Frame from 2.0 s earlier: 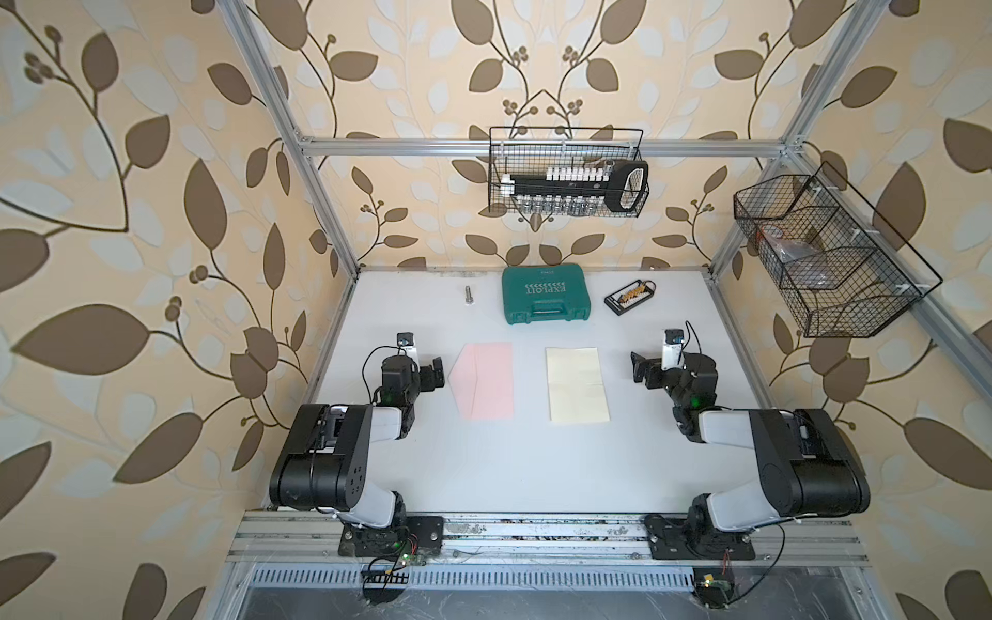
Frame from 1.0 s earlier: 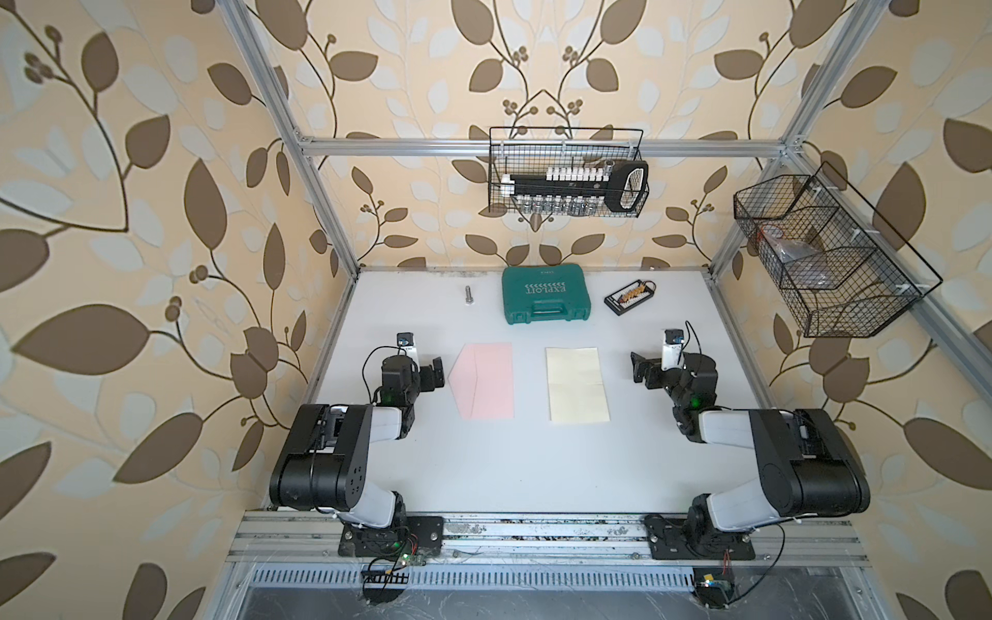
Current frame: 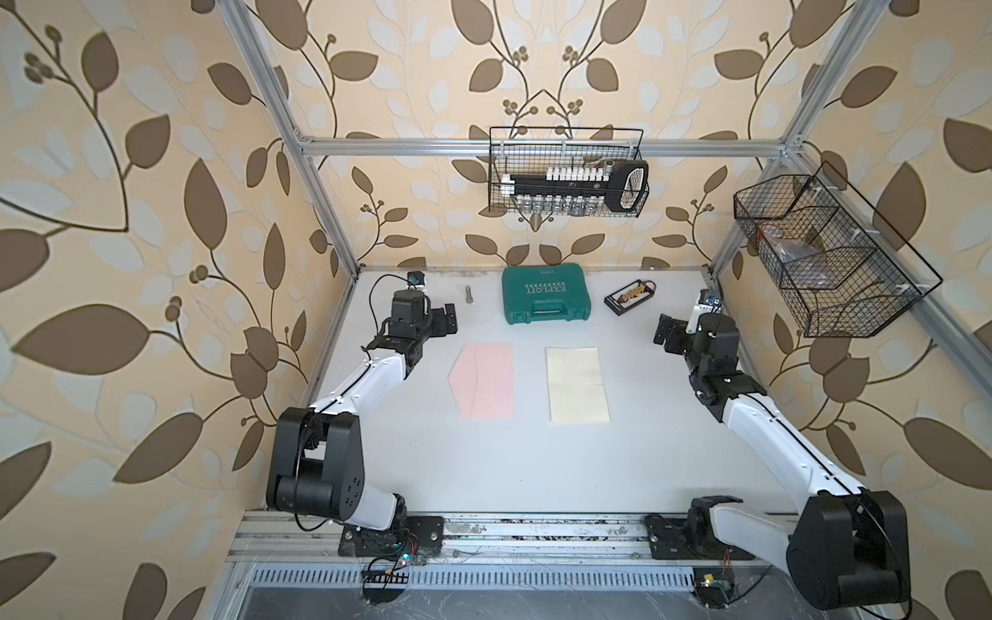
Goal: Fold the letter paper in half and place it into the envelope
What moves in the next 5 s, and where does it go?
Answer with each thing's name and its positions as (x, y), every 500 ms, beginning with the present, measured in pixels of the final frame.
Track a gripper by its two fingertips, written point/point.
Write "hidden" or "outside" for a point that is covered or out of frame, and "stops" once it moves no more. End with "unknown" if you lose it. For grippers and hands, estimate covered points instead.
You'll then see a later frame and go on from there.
robot's left gripper: (416, 312)/(453, 310) (494, 336)/(529, 340) (551, 364)/(563, 366) (553, 359)/(576, 362) (553, 356)/(573, 358) (546, 355)/(564, 356) (549, 356)/(565, 357) (548, 357)/(563, 358) (543, 352)/(558, 354) (557, 350)/(571, 351) (559, 359)/(569, 359)
robot's right gripper: (663, 317)/(704, 324) (658, 342)/(678, 347) (647, 353)/(676, 361) (639, 365)/(666, 364) (629, 366)/(653, 359) (610, 375)/(635, 356) (601, 391)/(626, 358) (603, 414)/(615, 373) stops

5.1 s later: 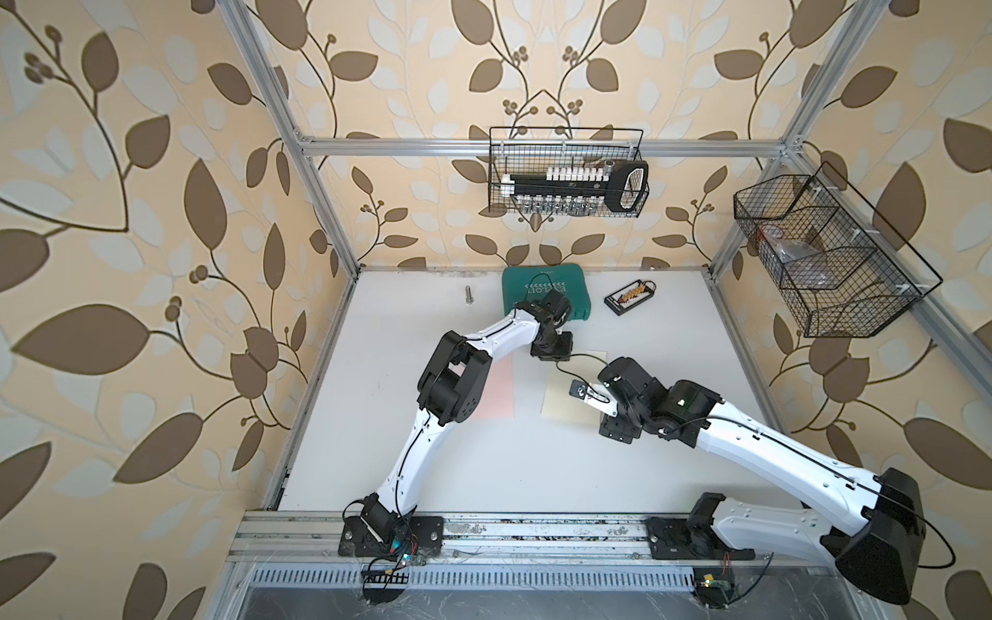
robot's left gripper: (559, 359)/(570, 359) (559, 359)/(569, 359) (559, 360)/(568, 360) (559, 360)/(568, 360) (553, 360)/(573, 362) (518, 326)/(543, 327) (488, 358)/(512, 360) (490, 370)/(512, 372) (511, 369)/(530, 372) (532, 371)/(549, 375) (546, 379)/(561, 382)
robot's right gripper: (606, 422)/(617, 383) (598, 444)/(596, 405) (580, 423)/(581, 388) (576, 414)/(576, 394) (579, 415)/(579, 413) (575, 422)/(575, 421) (564, 418)/(564, 418) (566, 403)/(567, 403) (578, 395)/(578, 395) (588, 394)/(589, 394) (592, 393)/(592, 393)

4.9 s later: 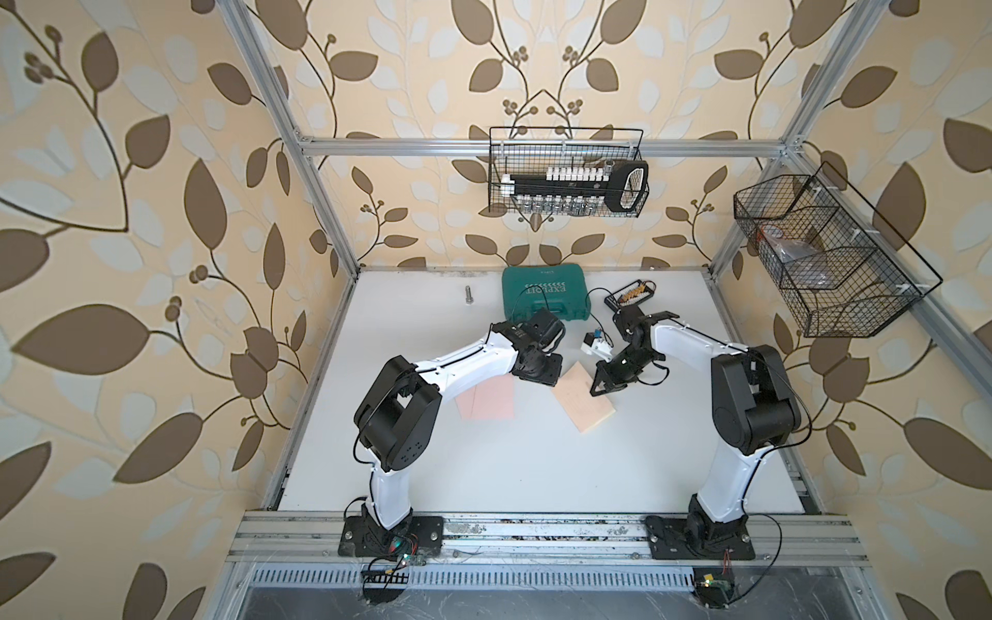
robot's left gripper: (542, 375)/(558, 378) (557, 387)/(561, 388) (563, 386)/(564, 386) (561, 389)/(562, 389) (556, 393)/(556, 394) (555, 394)/(556, 394) (555, 394)/(556, 395) stops
robot's right gripper: (592, 393)/(592, 393) (592, 393)/(592, 393) (591, 395)/(592, 395) (591, 397)/(592, 397) (591, 398)/(592, 398) (589, 386)/(593, 385) (612, 357)/(613, 356) (579, 417)/(579, 418) (567, 406)/(568, 407) (570, 408)/(570, 408) (589, 425)/(590, 426)

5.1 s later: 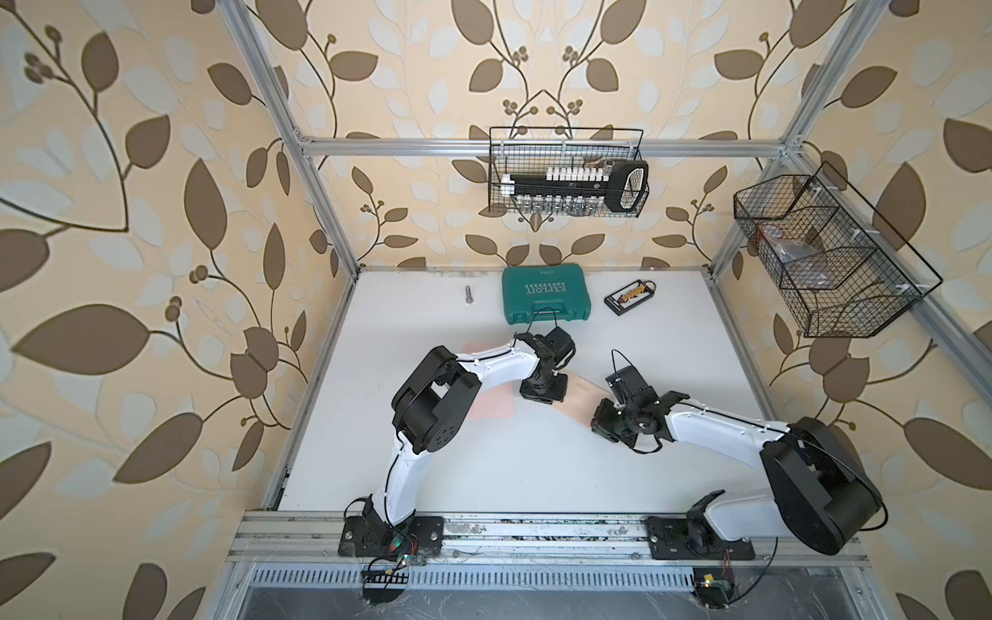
cream and peach letter paper: (580, 400) (577, 400) (576, 400) (576, 402) (576, 402) (575, 401) (577, 398) (577, 381) (572, 386) (566, 385) (551, 382)
robot's left gripper: (551, 402)/(552, 402) (553, 404)/(554, 404) (575, 366)/(576, 366) (566, 379)/(567, 379) (559, 385)/(560, 385) (559, 385)/(559, 386) (538, 386)/(557, 391) (429, 370)/(454, 358) (439, 401)/(458, 384) (451, 394)/(466, 379) (459, 385)/(470, 374)
robot's right gripper: (594, 429)/(595, 430) (597, 418)/(598, 419) (591, 436)/(605, 443) (600, 435)/(612, 447) (586, 416)/(596, 427) (579, 408)/(584, 414) (584, 406)/(585, 407) (584, 388)/(585, 389) (580, 392)/(581, 392) (575, 394)/(575, 395) (557, 383)/(558, 383)

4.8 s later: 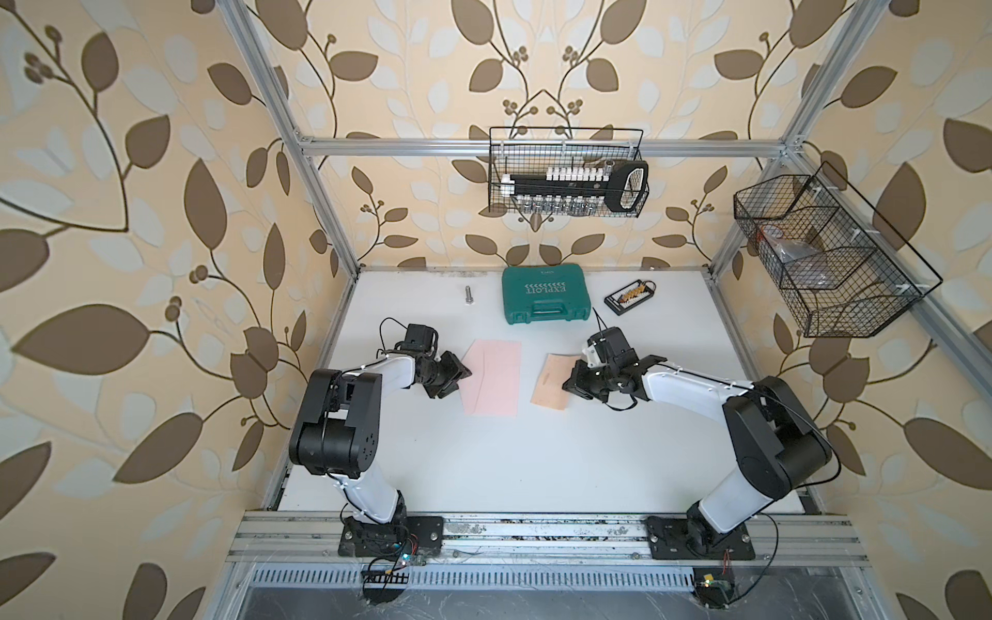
cream and peach letter paper: (556, 381) (541, 384) (533, 387) (525, 389) (524, 391) (523, 392) (522, 392) (539, 383) (561, 381) (564, 424) (564, 446)
pink envelope: (491, 377) (500, 377) (507, 376) (513, 375) (514, 375) (515, 376) (513, 377) (497, 363) (488, 361) (494, 388) (512, 420)
robot's left gripper: (458, 386)/(470, 374) (465, 382)/(474, 374) (474, 382)/(481, 376) (482, 384)/(487, 379) (489, 380)/(494, 375) (495, 382)/(502, 375) (491, 386)/(492, 385) (485, 360)/(486, 360) (479, 362)/(480, 362) (480, 389)/(481, 389) (499, 417)/(499, 418)
robot's right gripper: (564, 387)/(564, 387) (549, 387)/(550, 387) (546, 391)/(547, 391) (540, 396)/(540, 396) (538, 401)/(539, 401) (536, 401)/(536, 402) (535, 401)/(536, 402) (543, 392)/(544, 392) (578, 384)/(579, 384) (580, 421)/(580, 420) (585, 436)/(584, 435)

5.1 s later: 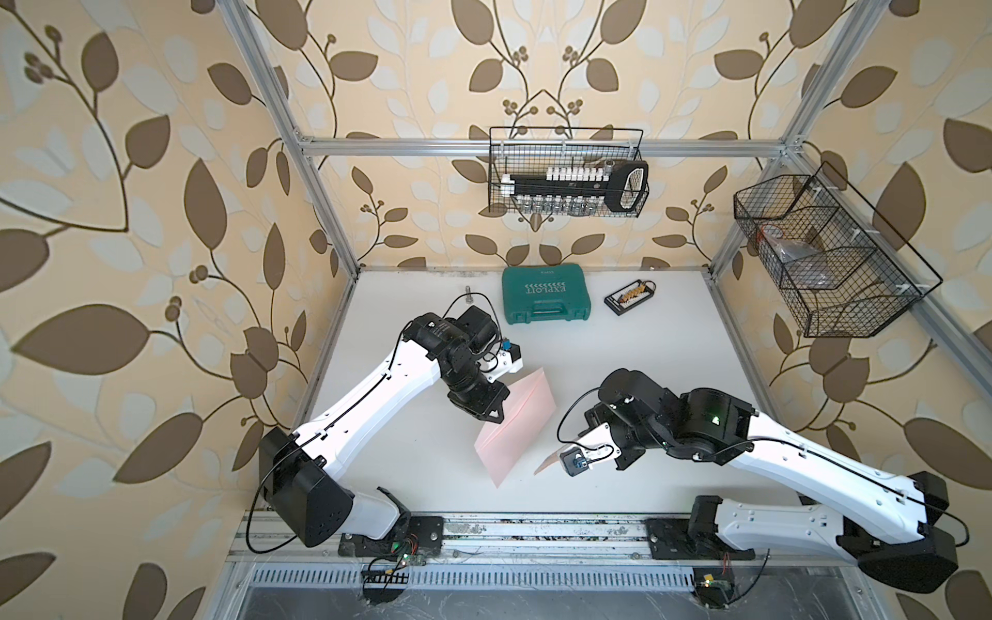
cream and peach letter paper: (564, 448) (547, 436) (535, 429) (532, 431) (528, 431) (525, 432) stops
robot's left gripper: (500, 420)/(501, 420) (510, 426)/(510, 427) (512, 427)/(513, 427) (515, 426)/(516, 426) (516, 426)/(517, 426) (517, 427)/(518, 427) (520, 431)/(521, 432) stops
robot's right gripper: (582, 437)/(581, 436) (550, 427)/(550, 426) (532, 415)/(532, 414) (530, 417)/(529, 416) (537, 409)/(537, 408) (544, 412)/(544, 411) (542, 418)/(541, 417) (542, 417)/(541, 416) (547, 432)/(541, 424) (543, 429)/(542, 428) (541, 433)/(540, 432)

